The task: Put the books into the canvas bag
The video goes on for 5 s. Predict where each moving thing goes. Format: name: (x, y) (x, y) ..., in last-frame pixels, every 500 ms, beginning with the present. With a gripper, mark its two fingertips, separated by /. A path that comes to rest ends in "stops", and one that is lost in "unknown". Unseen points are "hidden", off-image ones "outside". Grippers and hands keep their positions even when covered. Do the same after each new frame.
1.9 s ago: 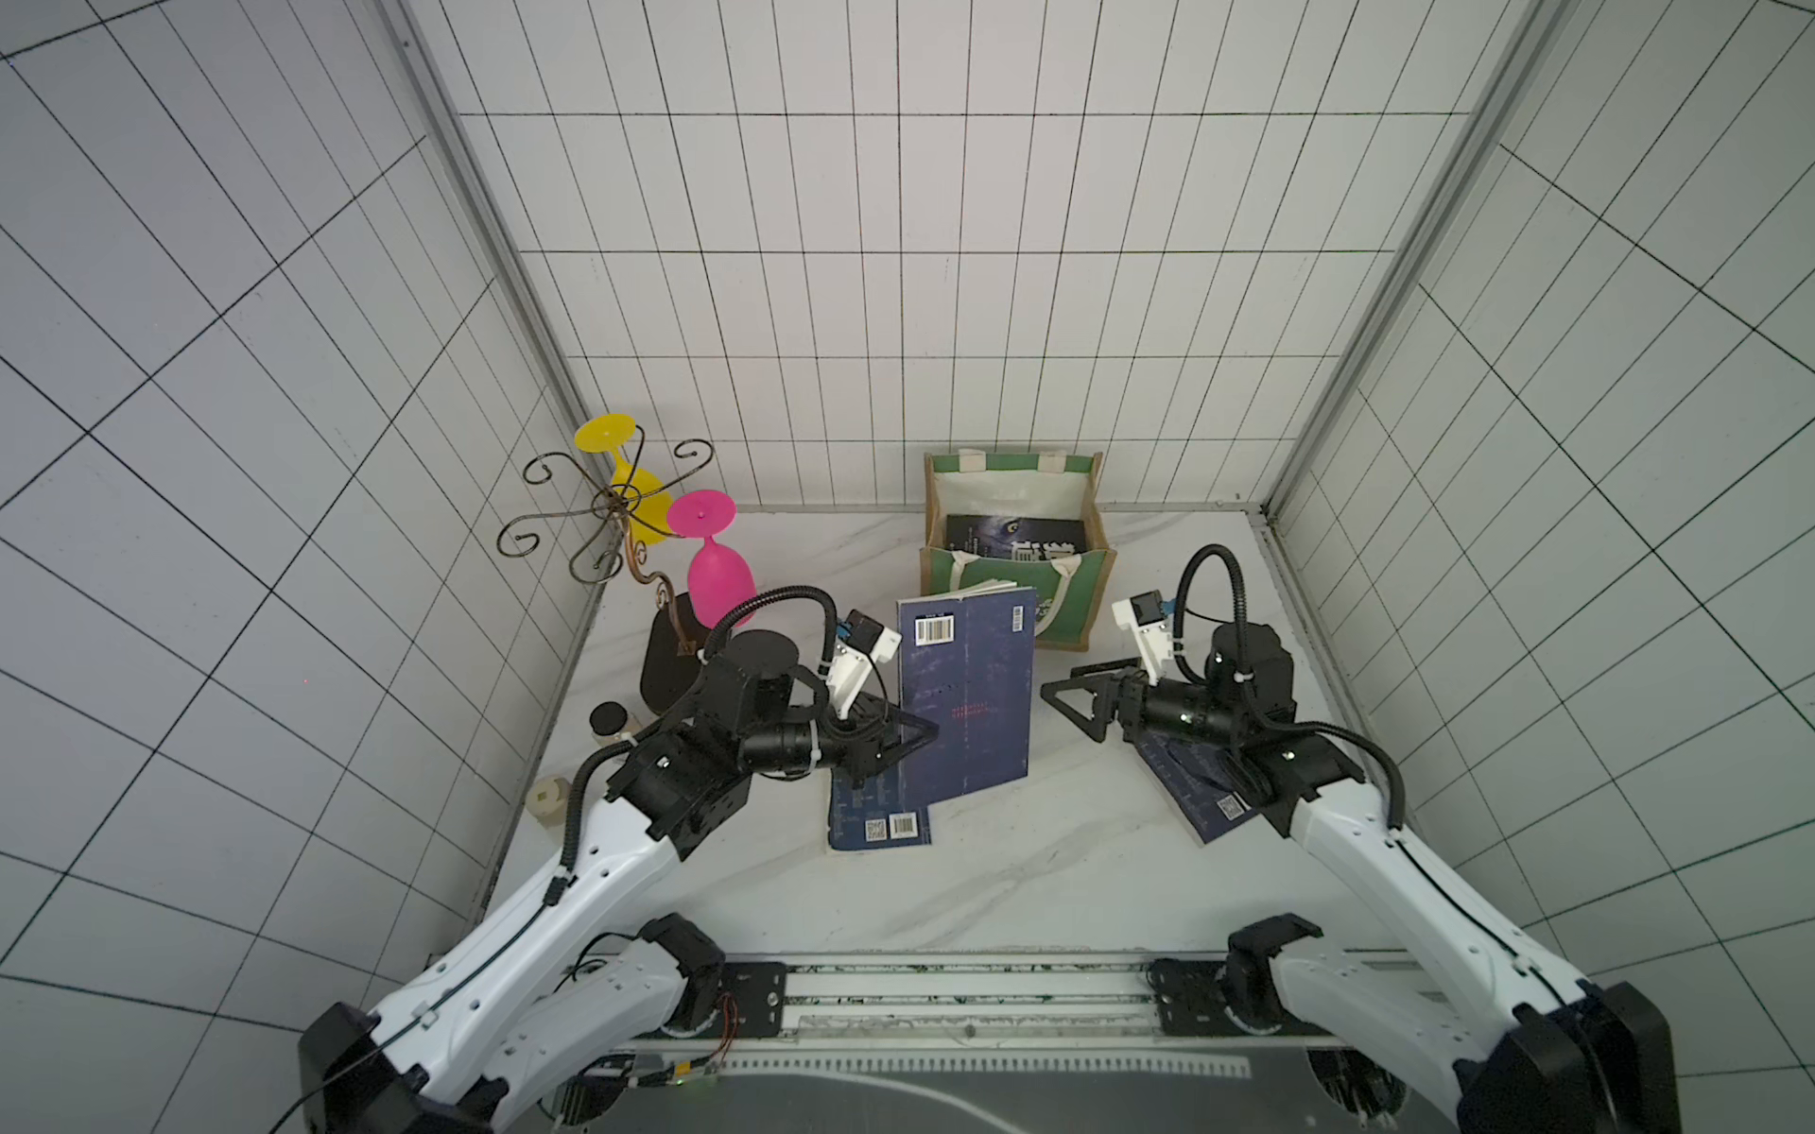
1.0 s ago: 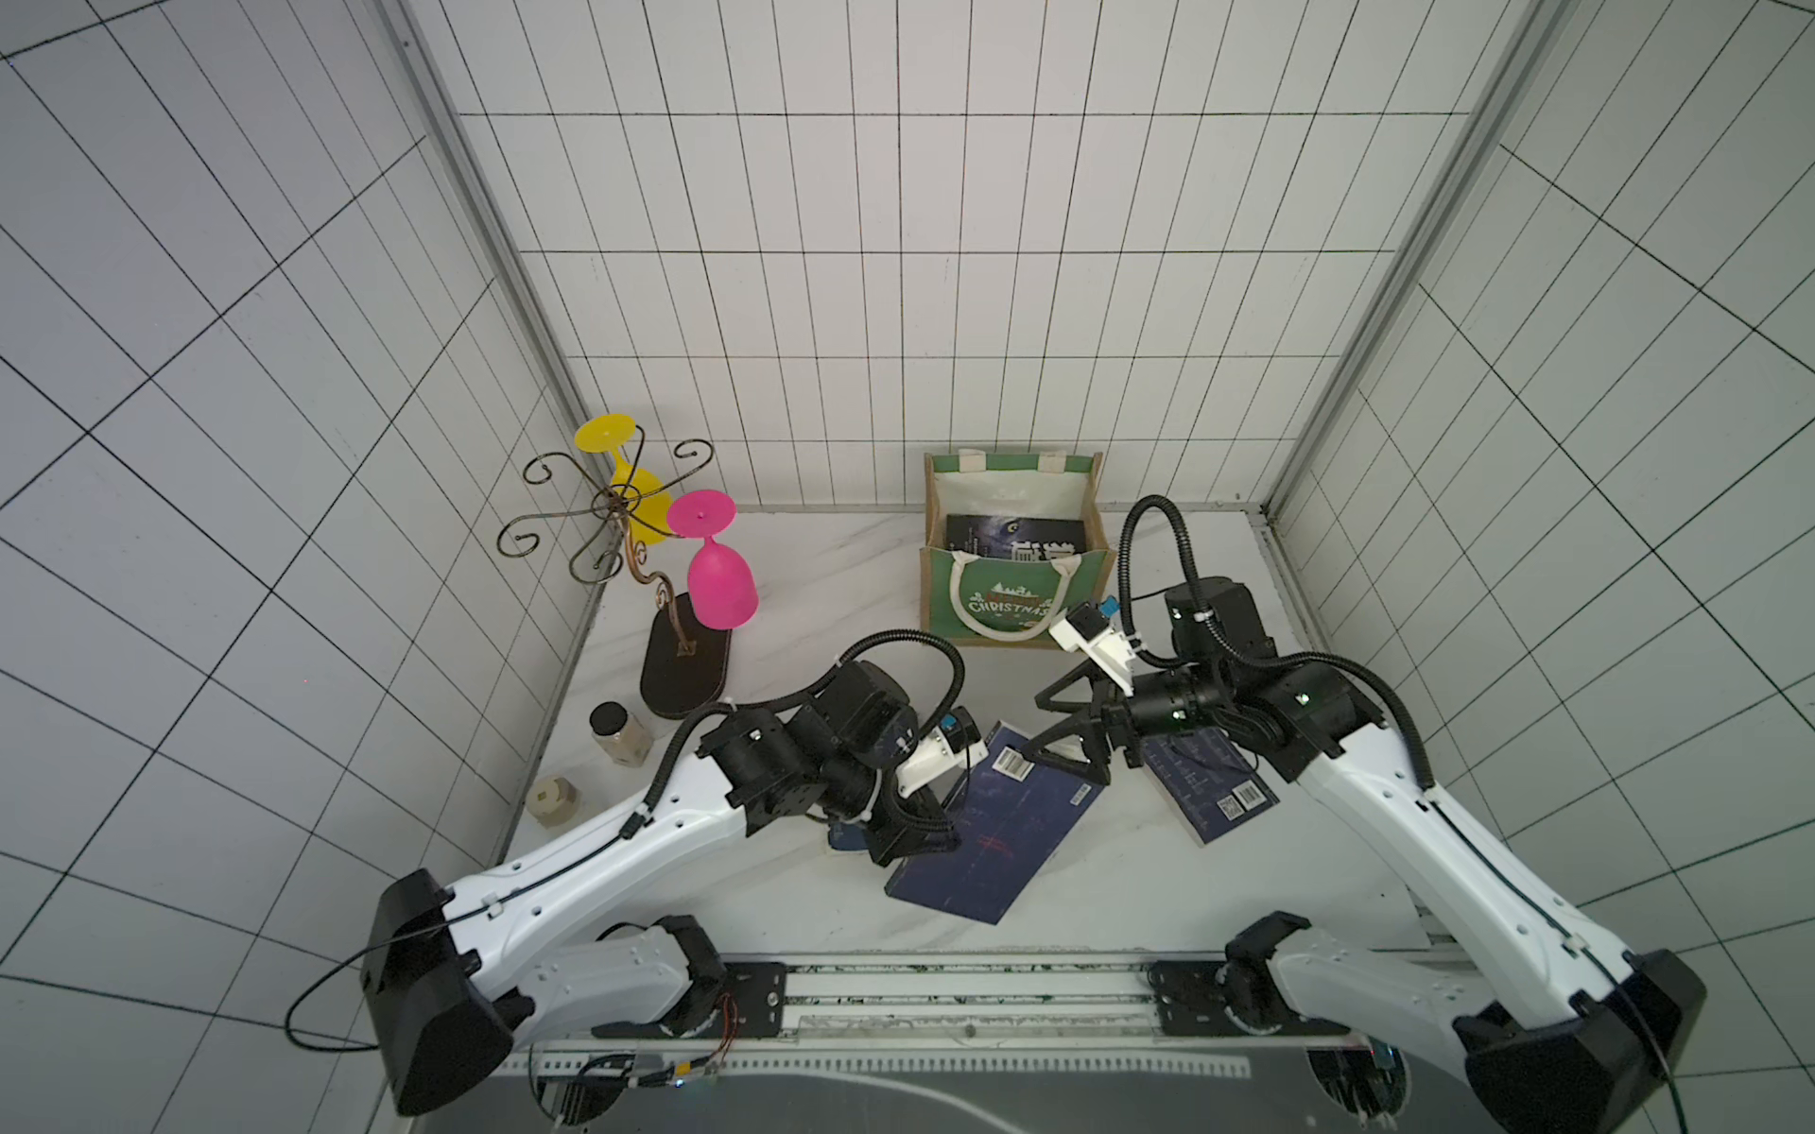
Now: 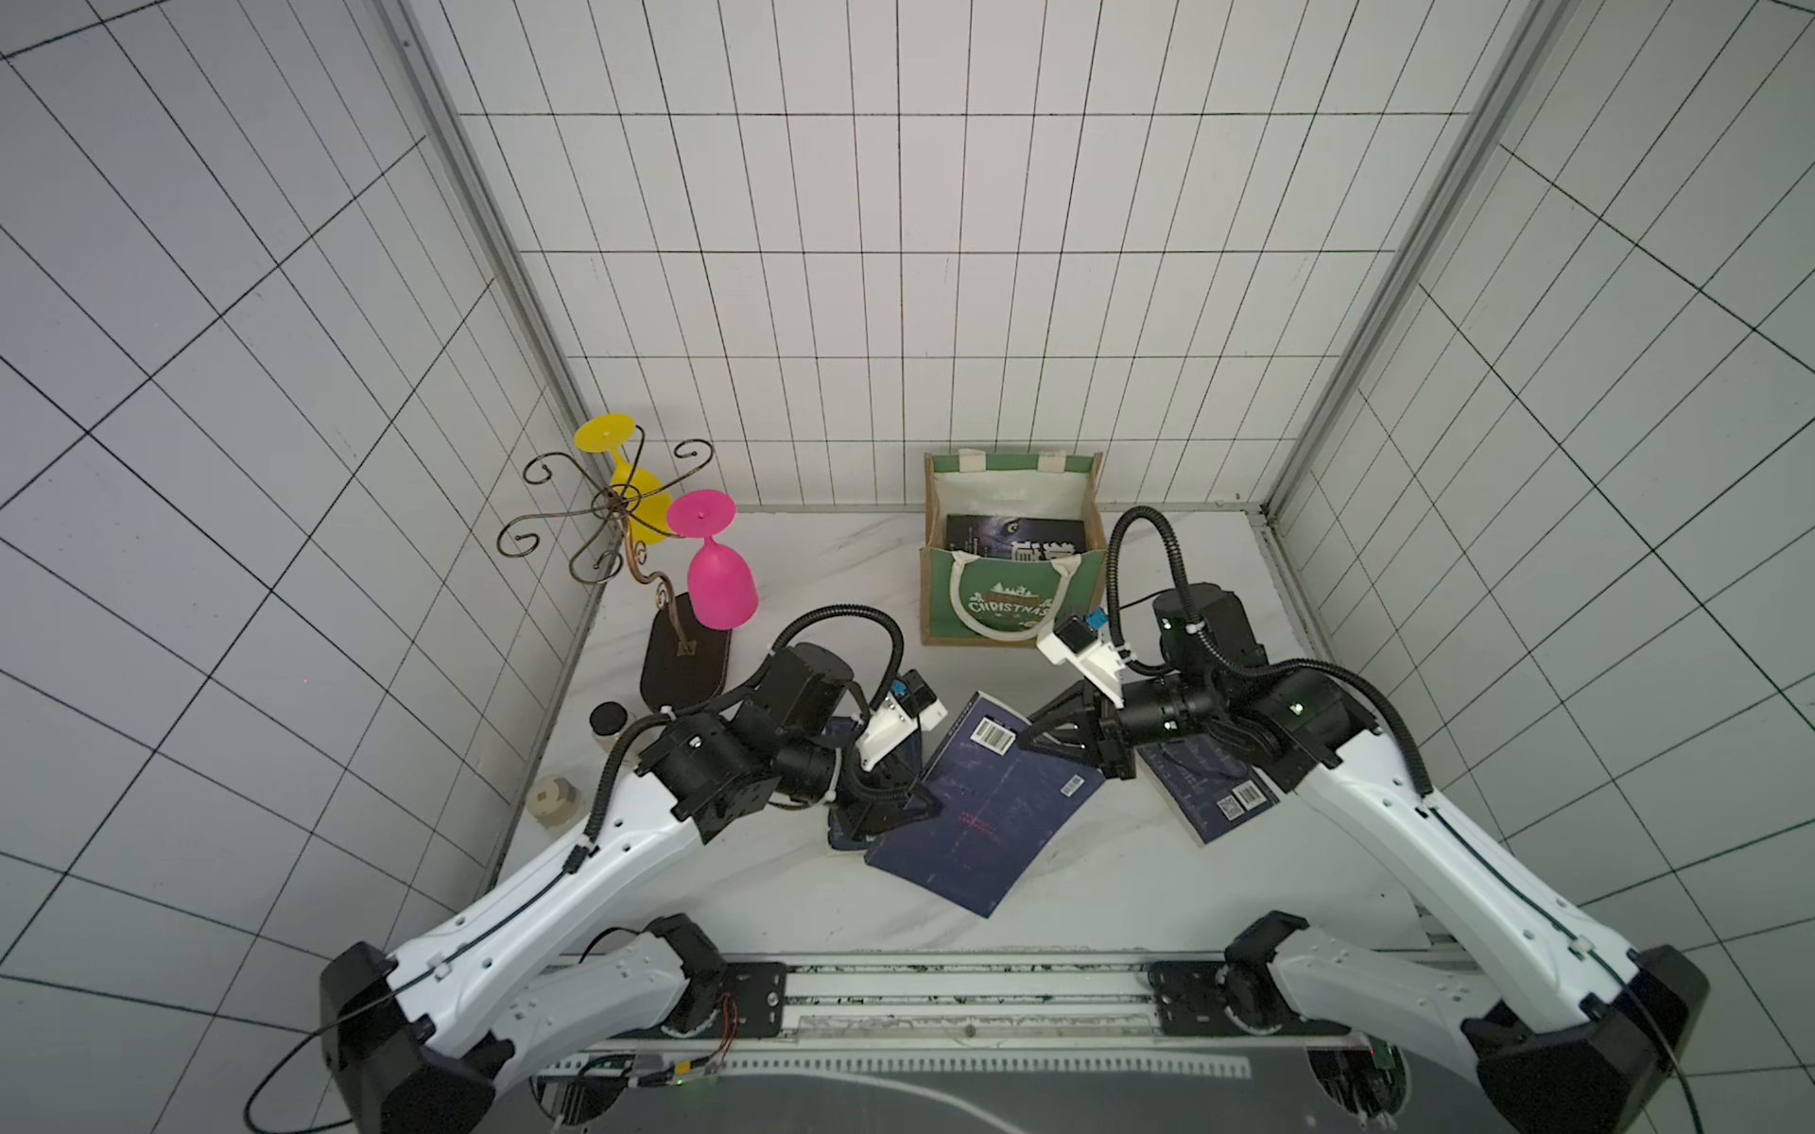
large navy book with red mark: (984, 802) (1024, 612) (1046, 532) (1045, 495) (1012, 527) (1008, 538) stops
robot's left gripper: (930, 794)/(939, 808) (869, 706)/(912, 742) (852, 706)/(901, 741) (851, 706)/(901, 741) (851, 704)/(902, 741) (851, 704)/(903, 739) (847, 723)/(906, 741) (803, 731)/(864, 722) (797, 755)/(855, 736) (811, 777)/(859, 759) (837, 776)/(846, 773)
robot's right gripper: (1017, 742)/(1019, 736) (1077, 567)/(1080, 566) (1147, 434)/(1148, 438) (1091, 475)/(1095, 478) (1051, 499)/(1057, 502) (1046, 495)/(1068, 506) (1022, 468)/(1068, 479) (1019, 555)/(1072, 544) (967, 707)/(1013, 690) (946, 746)/(991, 735) (896, 772)/(936, 757)

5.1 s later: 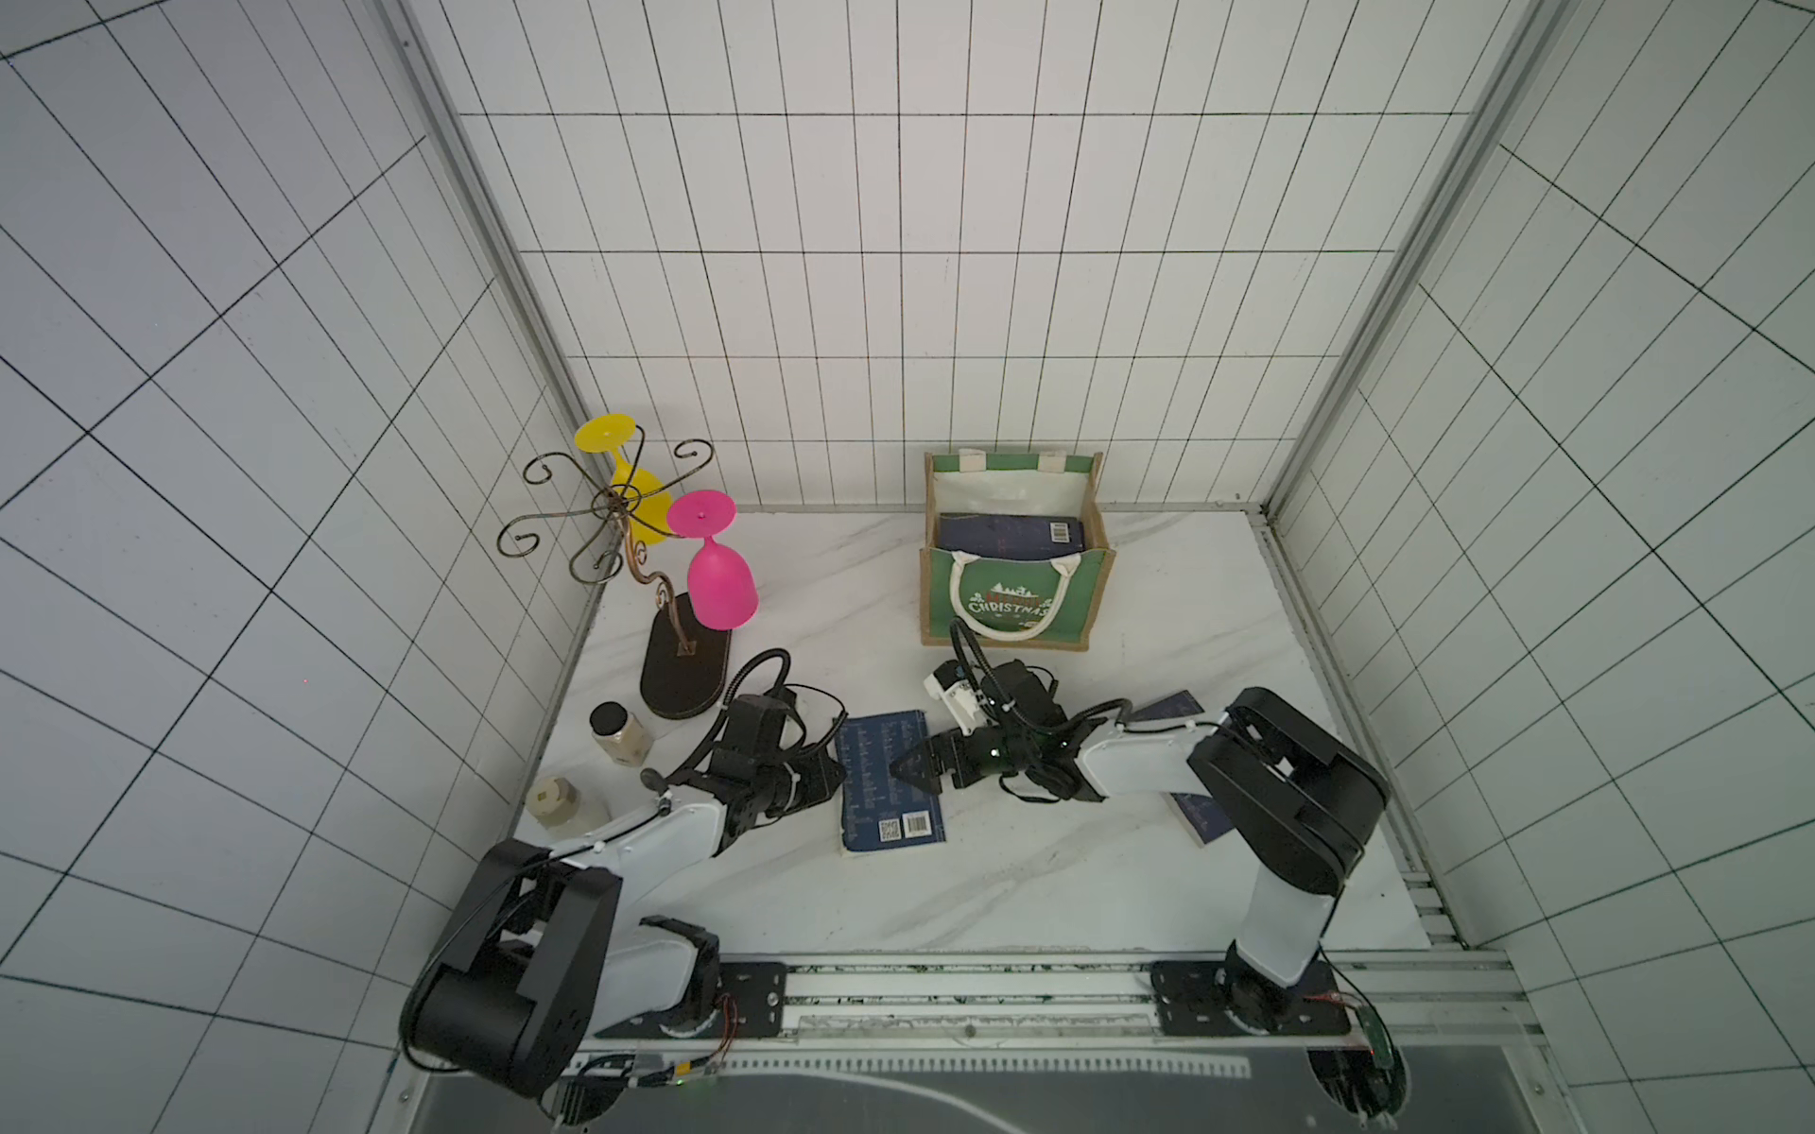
thick blue book: (890, 780) (891, 777) (906, 779) (927, 775) (942, 821) (950, 820) (956, 811) (968, 708) (1018, 521) (1035, 487) (996, 525)
robot's left gripper: (839, 777)/(845, 774) (848, 769)/(849, 769) (873, 757)/(875, 757) (905, 746)/(907, 747) (922, 784)/(923, 786) (922, 781)/(923, 782) (927, 772)/(929, 773) (882, 723)/(916, 744) (817, 683)/(872, 708) stops
robot's right gripper: (891, 771)/(930, 756) (892, 768)/(930, 755) (932, 754)/(959, 743) (993, 756)/(1022, 735) (996, 770)/(1009, 753) (1000, 781)/(1029, 770) (982, 777)/(991, 770) (984, 719)/(986, 717) (1070, 461)/(1072, 462) (1065, 475)/(1068, 477) (1005, 511)/(1014, 515)

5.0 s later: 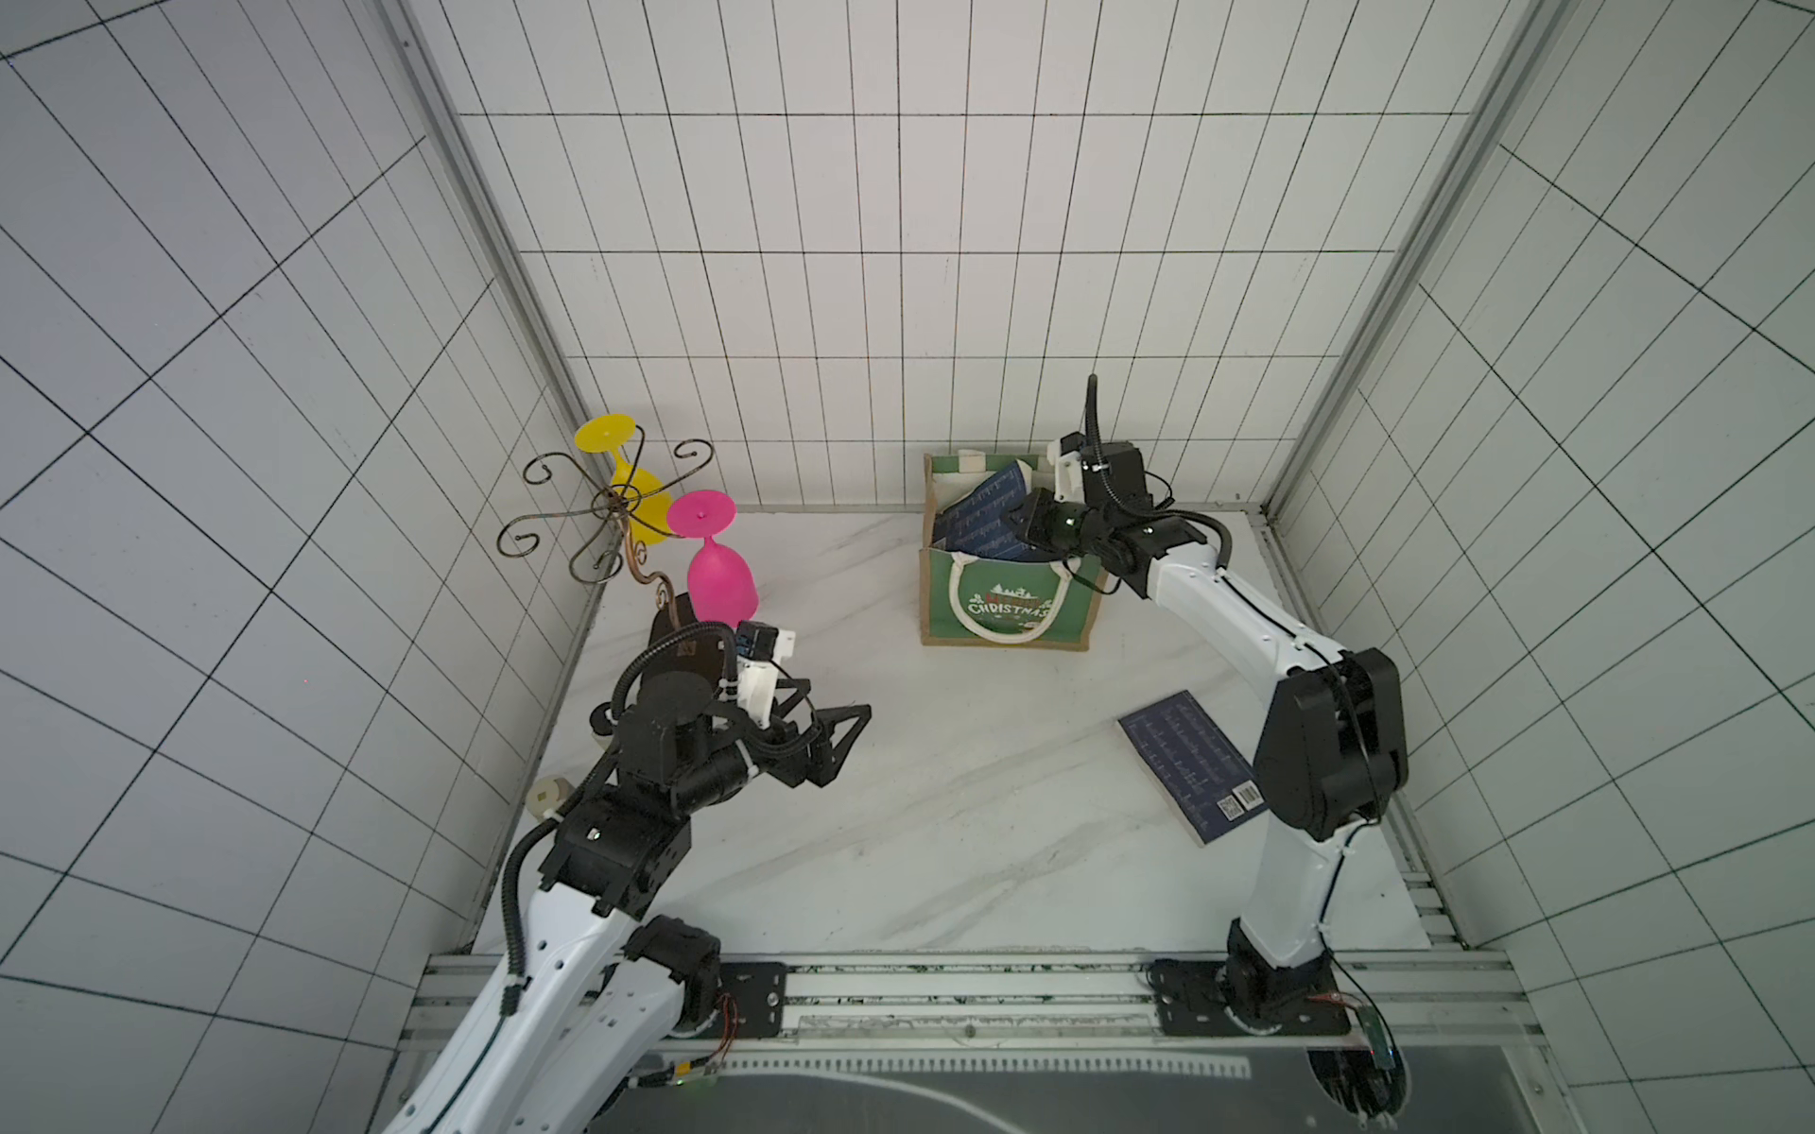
dark purple book with white text: (1197, 765) (1197, 765) (1197, 765) (1197, 765) (1197, 765) (1197, 765) (1197, 765) (1144, 769) (1041, 779) (977, 787) (969, 783)
robot's left gripper: (811, 685)/(868, 710) (813, 684)/(870, 710) (867, 715)/(919, 752) (946, 787)/(996, 834) (943, 782)/(996, 826) (950, 794)/(1005, 828) (950, 793)/(1006, 825) (946, 792)/(1001, 823) (921, 809)/(973, 820) (903, 810)/(951, 812) (920, 813)/(961, 814)
robot's right gripper: (1005, 511)/(1012, 515) (1009, 510)/(1037, 519) (1108, 486)/(1169, 503) (1207, 685)/(1262, 736) (1207, 722)/(1257, 778) (1099, 714)/(1150, 752) (1185, 702)/(1236, 748) (1176, 714)/(1229, 757) (1033, 743)/(1083, 767) (974, 765)/(1023, 782) (964, 762)/(1010, 778)

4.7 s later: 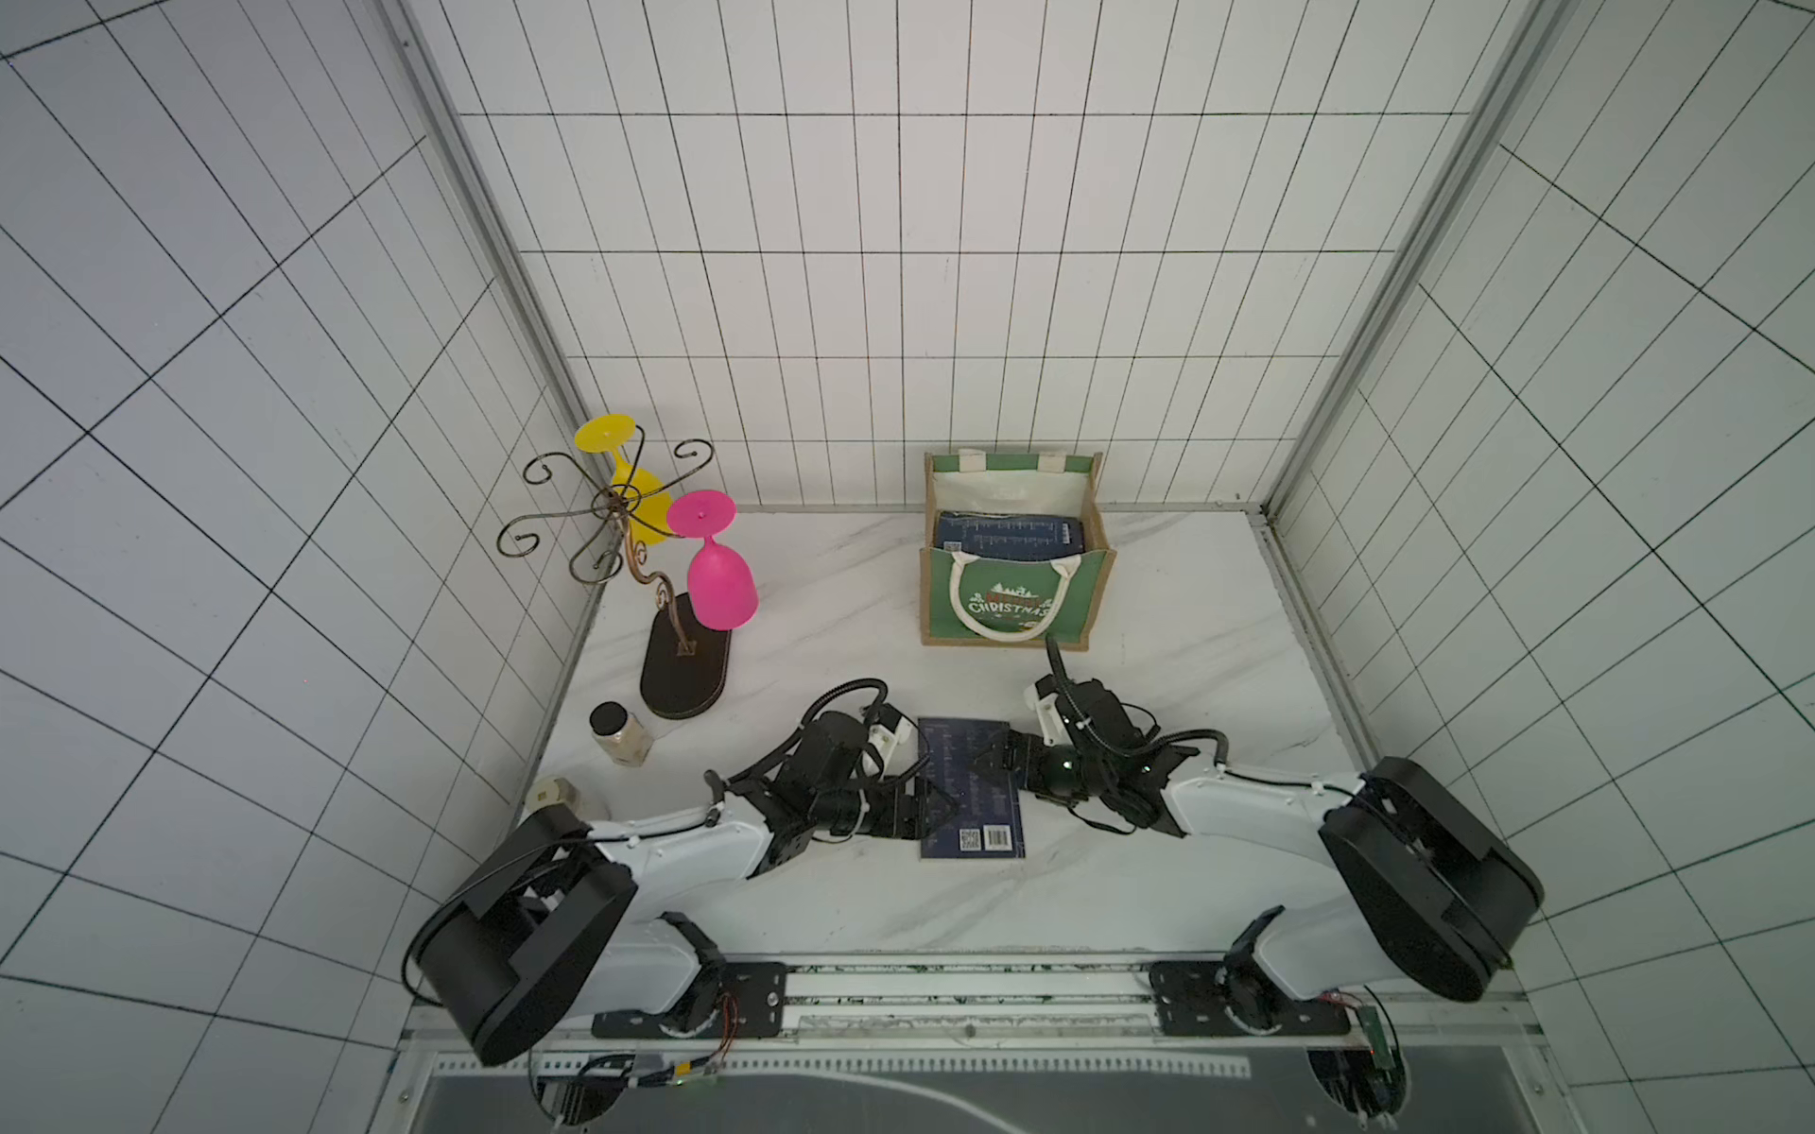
dark purple book with white text: (970, 788) (968, 779) (966, 778) (965, 780) (968, 782) (976, 790) (991, 800) (1002, 753) (1025, 669) stops
robot's left gripper: (914, 808)/(958, 810) (929, 797)/(969, 800) (931, 791)/(970, 794) (917, 797)/(949, 800) (935, 798)/(937, 799) (941, 808)/(943, 809) (951, 821)/(961, 827) (920, 757)/(957, 773) (937, 716)/(964, 724) (954, 689)/(955, 689) (957, 685)/(960, 687)
robot's right gripper: (967, 764)/(1014, 780) (961, 760)/(1007, 776) (959, 759)/(1004, 775) (959, 759)/(1004, 775) (964, 756)/(1007, 772) (997, 761)/(1029, 769) (1006, 773)/(1007, 773) (1027, 723)/(1029, 722) (1057, 659)/(1058, 658) (1077, 648)/(1078, 648) (1057, 671)/(1058, 670)

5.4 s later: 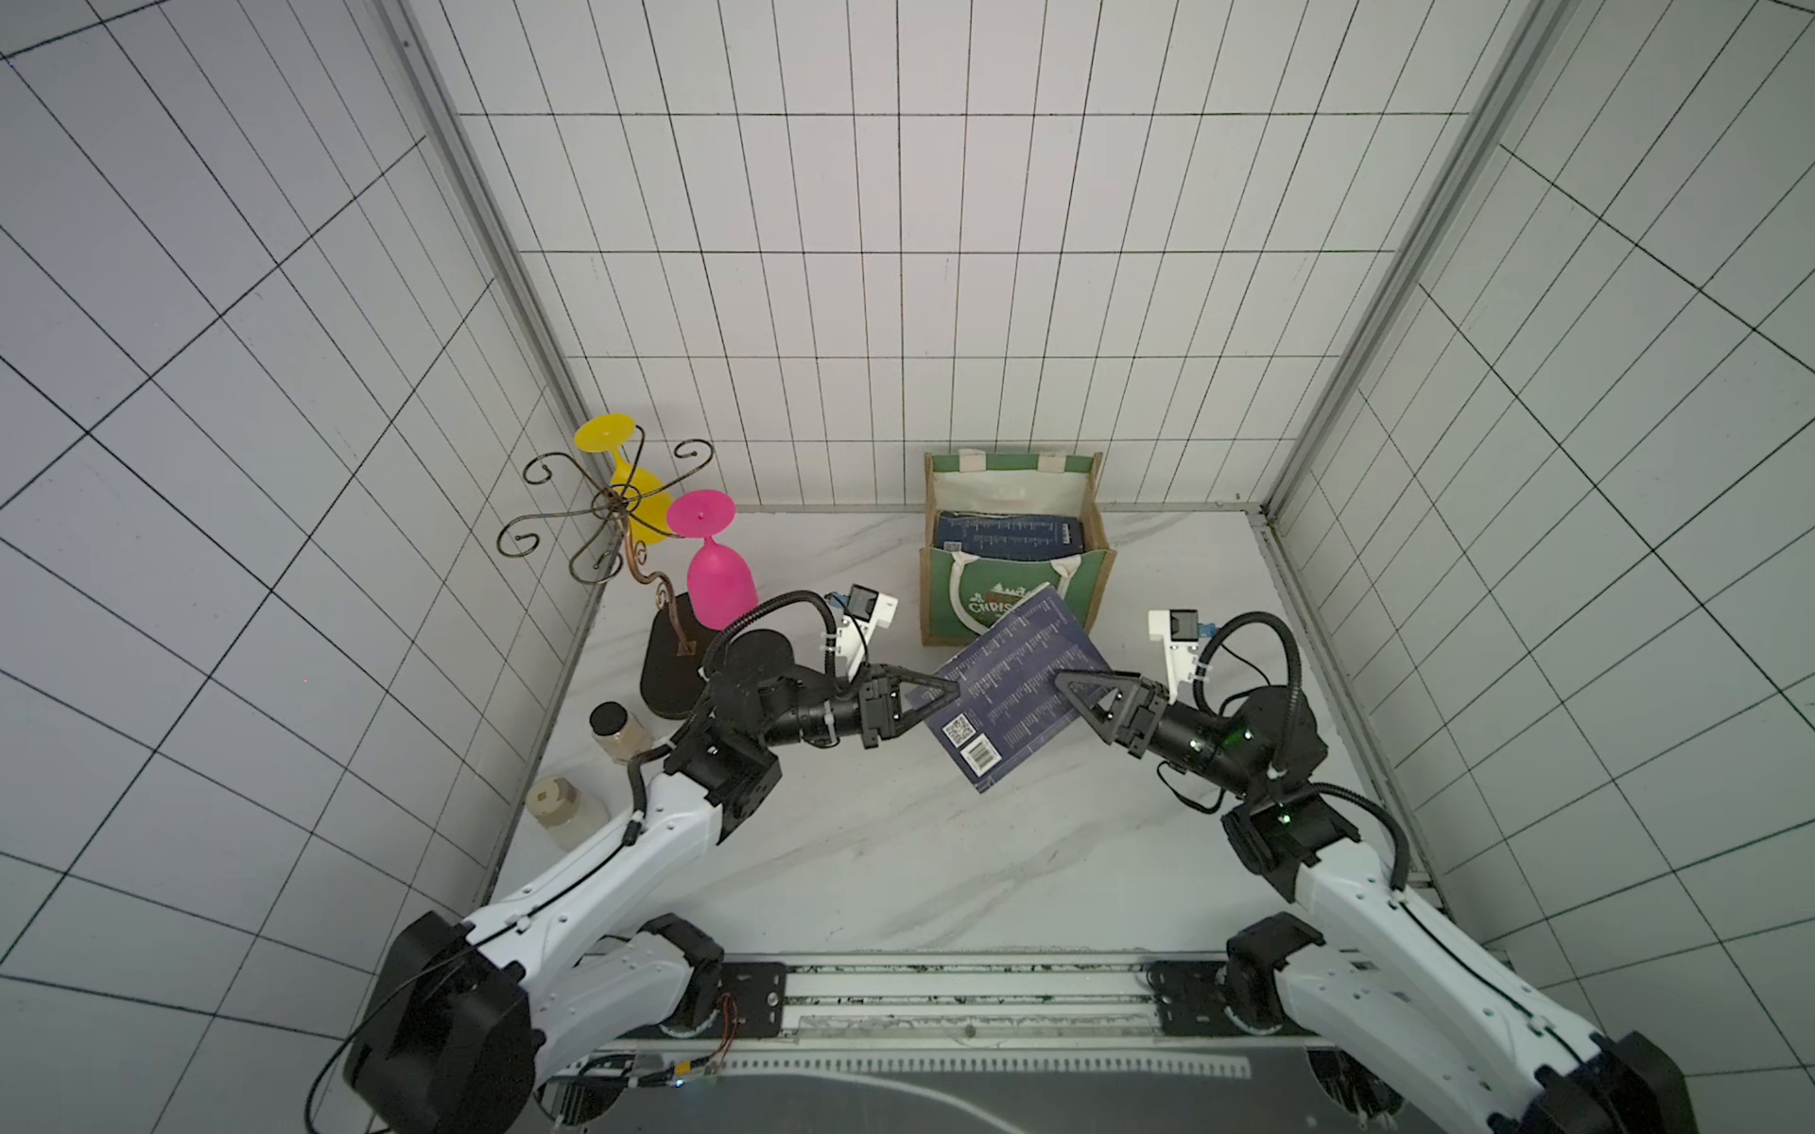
dark purple book with white text: (1015, 689) (1007, 726) (1054, 508) (1038, 496) (1003, 521) (1009, 530) stops
robot's left gripper: (956, 688)/(957, 689) (942, 709)/(952, 719) (867, 692)/(900, 712) (854, 700)/(897, 723) (852, 699)/(895, 723) (848, 698)/(893, 721) (833, 693)/(885, 705) (779, 646)/(846, 655) (710, 667)/(780, 665) (704, 647)/(775, 642) (690, 639)/(760, 630)
robot's right gripper: (1056, 677)/(1062, 673) (1046, 698)/(1046, 697) (1103, 494)/(1104, 495) (1082, 480)/(1084, 483) (1017, 509)/(1020, 511) (1014, 503)/(1050, 521) (1073, 456)/(1129, 468) (1151, 629)/(1226, 635) (1163, 648)/(1237, 659) (1171, 645)/(1247, 654) (1182, 659)/(1254, 669)

